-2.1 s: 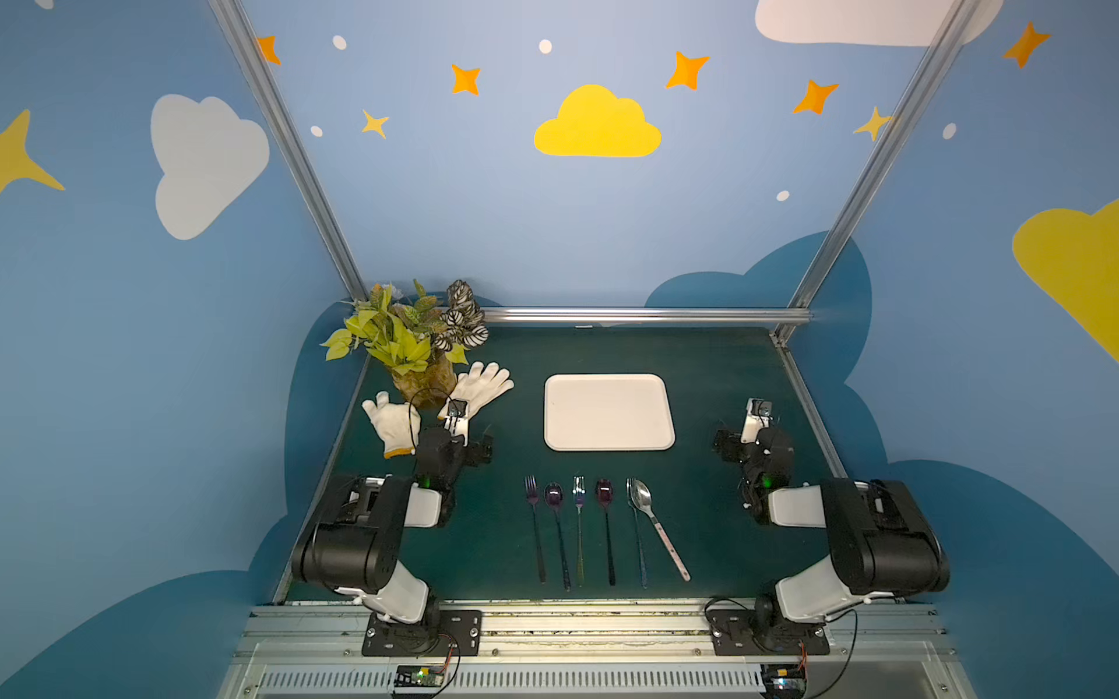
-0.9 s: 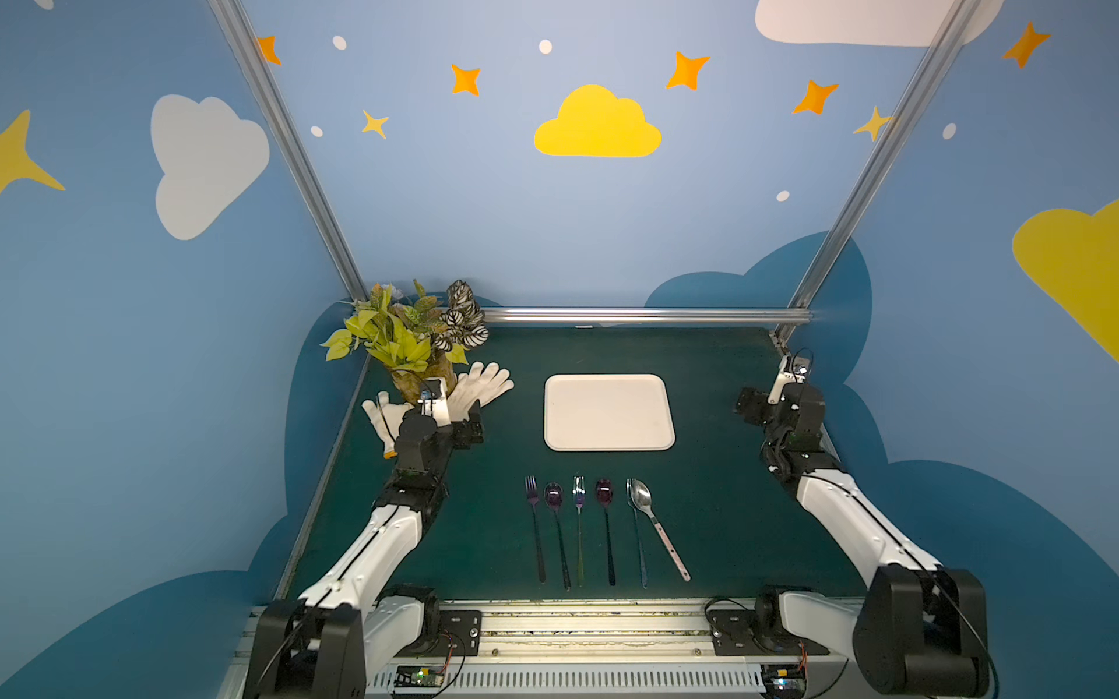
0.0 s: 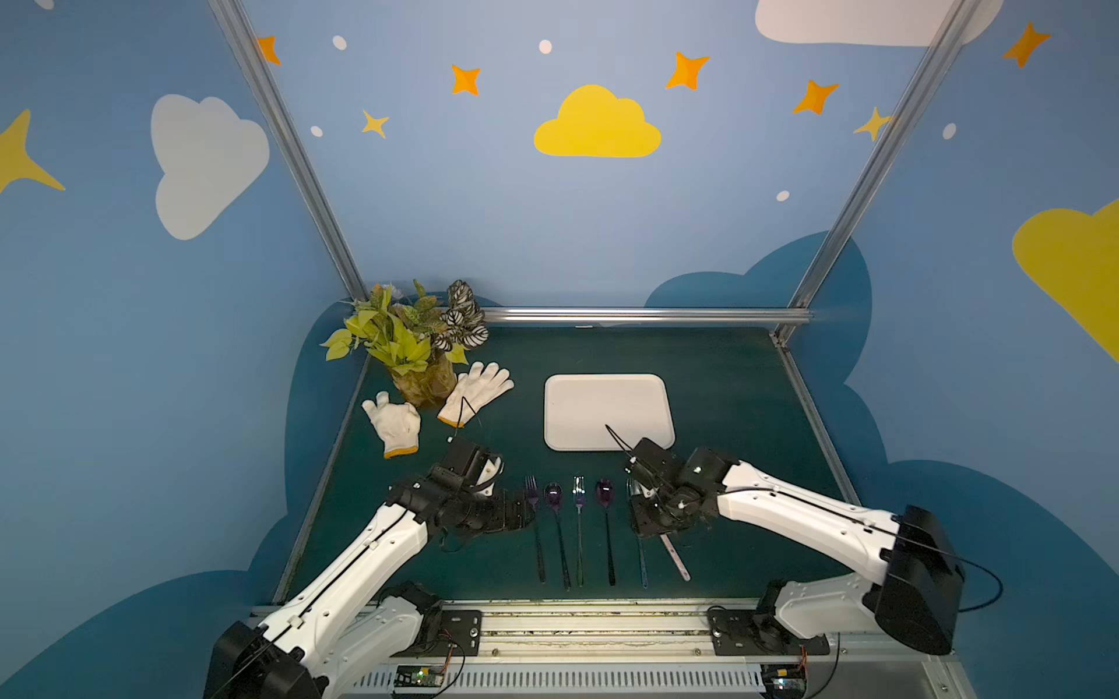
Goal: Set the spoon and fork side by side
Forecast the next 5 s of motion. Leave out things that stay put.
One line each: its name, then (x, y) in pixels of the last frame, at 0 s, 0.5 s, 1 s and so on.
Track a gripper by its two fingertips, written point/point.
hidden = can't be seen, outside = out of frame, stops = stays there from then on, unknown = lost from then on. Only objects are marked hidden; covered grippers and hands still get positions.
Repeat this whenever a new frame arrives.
blue fork: (636, 531) (636, 531) (636, 531) (636, 531) (617, 500) (580, 434) (565, 413) stops
right gripper: (636, 528)/(635, 507) (628, 527)/(643, 525) (629, 523)/(643, 521) (631, 521)/(638, 521) (615, 493)/(622, 493) (577, 425)/(584, 425) (561, 404)/(568, 404) (556, 401)/(563, 401) (555, 404)/(563, 404) (553, 403)/(565, 403) (561, 398)/(575, 398)

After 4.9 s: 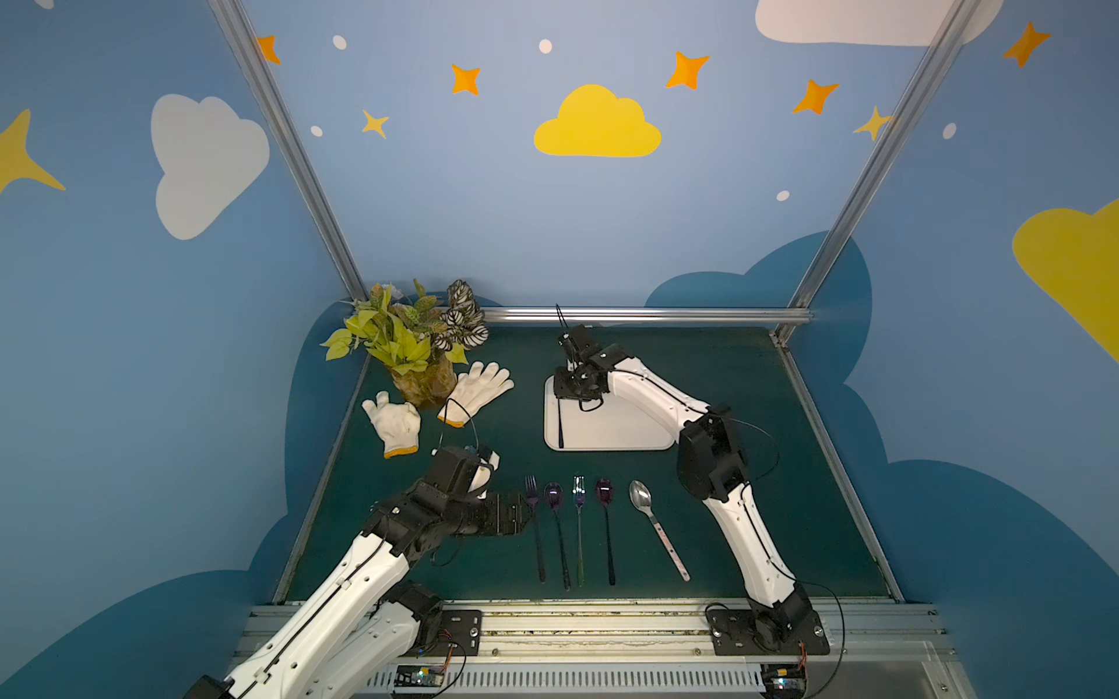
silver spoon with pink handle: (657, 526) (657, 526) (657, 526) (658, 526) (659, 528) (626, 449) (582, 412) (572, 408) stops
right gripper: (556, 395)/(570, 395) (591, 416)/(605, 416) (652, 520)/(668, 515) (656, 539)/(672, 533) (659, 536)/(668, 535) (622, 463)/(631, 463) (577, 419)/(586, 419) (568, 415)/(576, 415) stops

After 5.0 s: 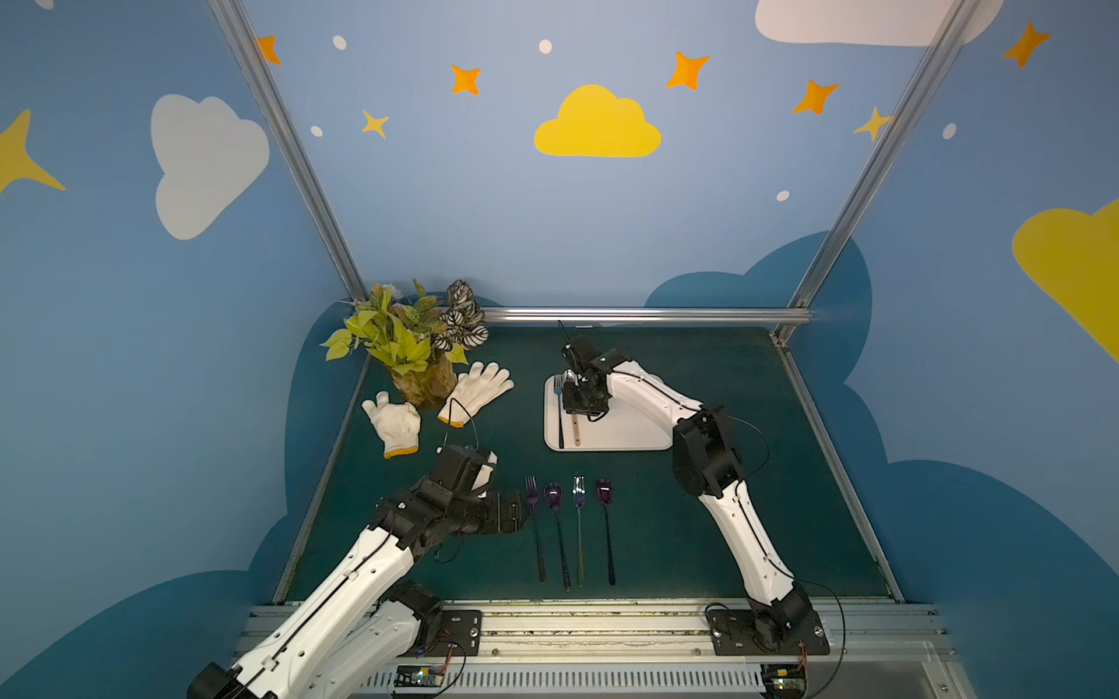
iridescent fork: (581, 528) (581, 528) (581, 528) (581, 528) (581, 528) (581, 528) (586, 522) (610, 455) (609, 411) (598, 409) (598, 409)
left gripper: (523, 498)/(523, 526) (523, 498)/(523, 526) (505, 496)/(507, 523) (488, 496)/(493, 523) (492, 498)/(496, 523) (493, 498)/(497, 523) (493, 498)/(497, 523) (495, 498)/(499, 523) (500, 496)/(504, 523) stops
right gripper: (566, 411)/(581, 411) (581, 402)/(594, 402) (577, 505)/(594, 503) (570, 526)/(587, 526) (571, 525)/(586, 525) (577, 524)/(584, 524) (582, 518)/(589, 518) (607, 449)/(614, 449) (606, 403)/(613, 403) (594, 399)/(601, 399) (594, 401)/(602, 401)

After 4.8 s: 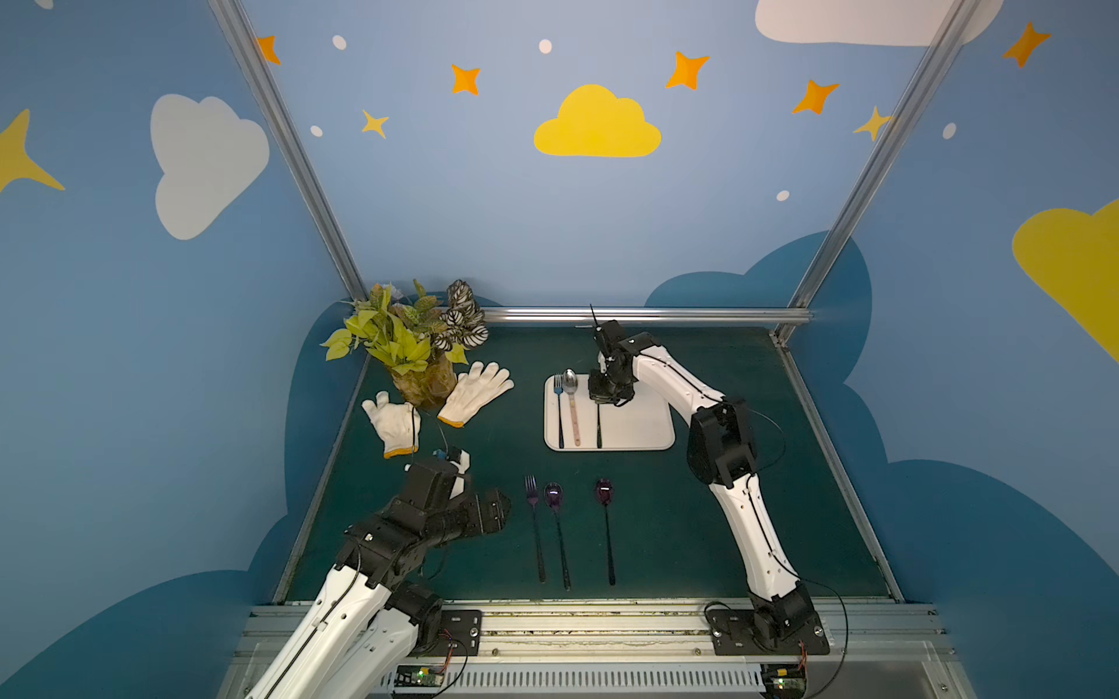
dark purple spoon: (607, 529) (607, 529) (607, 529) (607, 529) (607, 529) (607, 529) (608, 529) (613, 526) (625, 478) (624, 424) (616, 408)
left gripper: (505, 496)/(507, 523) (505, 496)/(507, 523) (505, 496)/(507, 523) (507, 496)/(509, 523) (507, 496)/(509, 523) (507, 496)/(509, 523) (507, 496)/(509, 523) (507, 496)/(509, 523) (513, 494)/(513, 520) (527, 488)/(525, 514) (527, 491)/(524, 517)
right gripper: (594, 400)/(601, 400) (593, 401)/(602, 401) (591, 402)/(605, 402) (602, 392)/(616, 392) (596, 505)/(613, 503) (596, 521)/(613, 519) (604, 522)/(612, 522) (610, 519)/(617, 519) (621, 472)/(628, 472) (620, 418)/(627, 418) (612, 400)/(619, 400)

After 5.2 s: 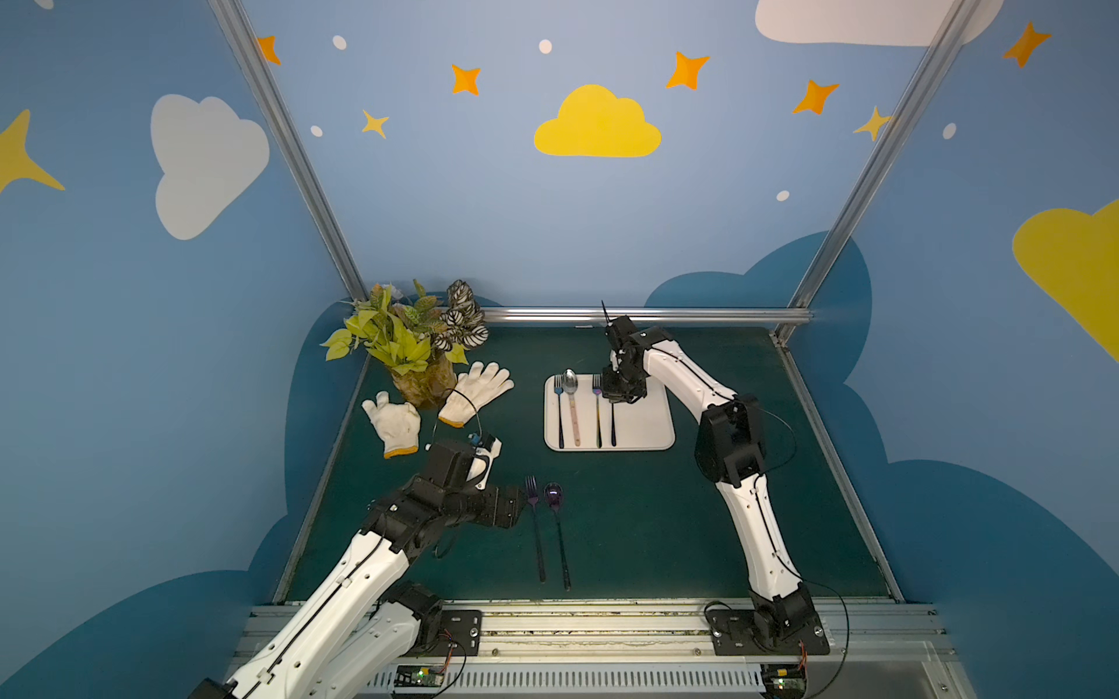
dark purple fork: (535, 526) (535, 526) (535, 526) (535, 526) (535, 526) (535, 526) (535, 526) (535, 526) (549, 506) (586, 456) (645, 409)
left gripper: (523, 495)/(519, 521) (521, 495)/(518, 521) (521, 495)/(518, 521) (521, 495)/(518, 521) (505, 492)/(504, 520) (471, 490)/(475, 522) (441, 491)/(451, 526) stops
right gripper: (608, 398)/(615, 398) (608, 403)/(615, 403) (608, 404)/(615, 404) (606, 404)/(618, 404) (593, 413)/(607, 413) (557, 464)/(573, 464) (520, 528)/(538, 526) (524, 520)/(542, 518) (544, 498)/(551, 496) (580, 444)/(587, 444) (640, 399)/(647, 399)

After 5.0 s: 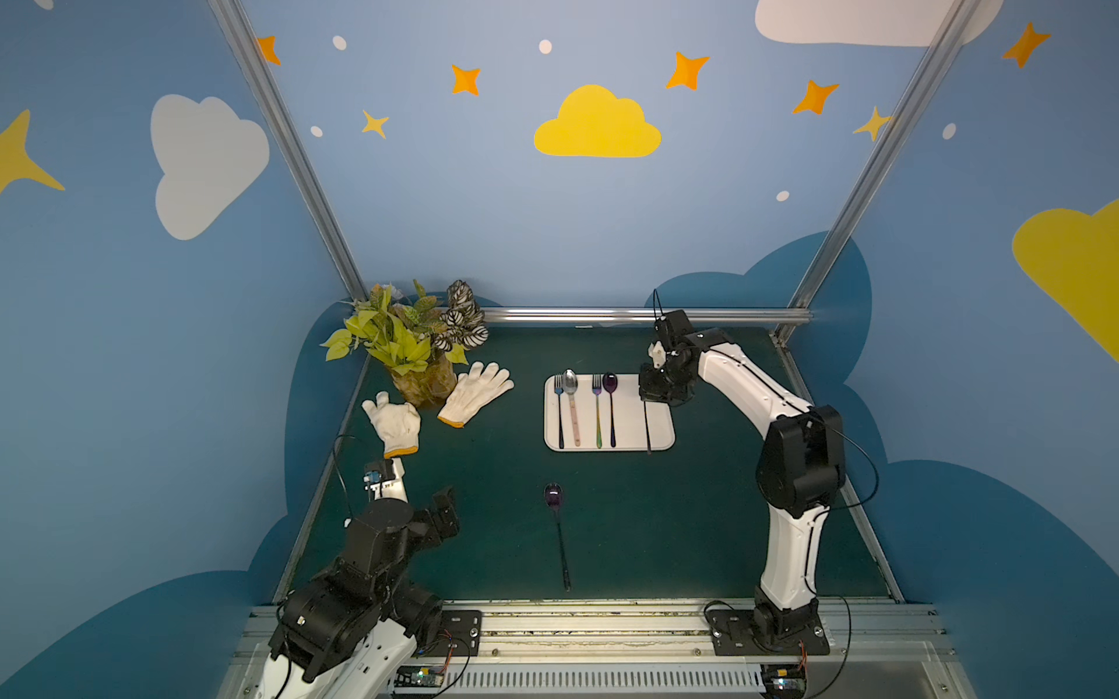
right gripper: (640, 398)/(647, 398) (633, 395)/(640, 395) (634, 396)/(641, 396) (634, 398)/(642, 398) (633, 398)/(642, 398) (632, 396)/(645, 396) (612, 420)/(627, 419) (564, 507)/(581, 504) (551, 527)/(566, 526) (559, 523)/(567, 521) (566, 512)/(573, 510)

